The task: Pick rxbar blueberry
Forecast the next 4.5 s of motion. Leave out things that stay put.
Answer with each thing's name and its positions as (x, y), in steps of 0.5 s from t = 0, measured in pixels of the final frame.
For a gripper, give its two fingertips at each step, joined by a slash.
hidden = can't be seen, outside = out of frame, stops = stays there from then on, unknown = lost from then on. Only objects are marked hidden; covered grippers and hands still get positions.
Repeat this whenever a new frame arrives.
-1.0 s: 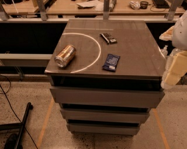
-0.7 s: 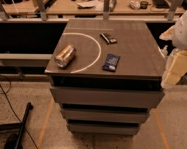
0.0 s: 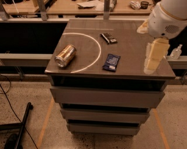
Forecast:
blue rxbar blueberry bar: (111, 63) (111, 63) (111, 63) (111, 63) (111, 63) (111, 62) (111, 62) (112, 62) (117, 63) (120, 58)
robot gripper: (148, 72)/(138, 31) (132, 66)/(122, 31) (122, 66)/(117, 37) (117, 67)/(115, 43) (112, 70)/(113, 49) (110, 68)/(110, 54) (109, 66)/(109, 58) (111, 63)/(111, 57) (118, 52)/(117, 50) (122, 48)/(120, 46)

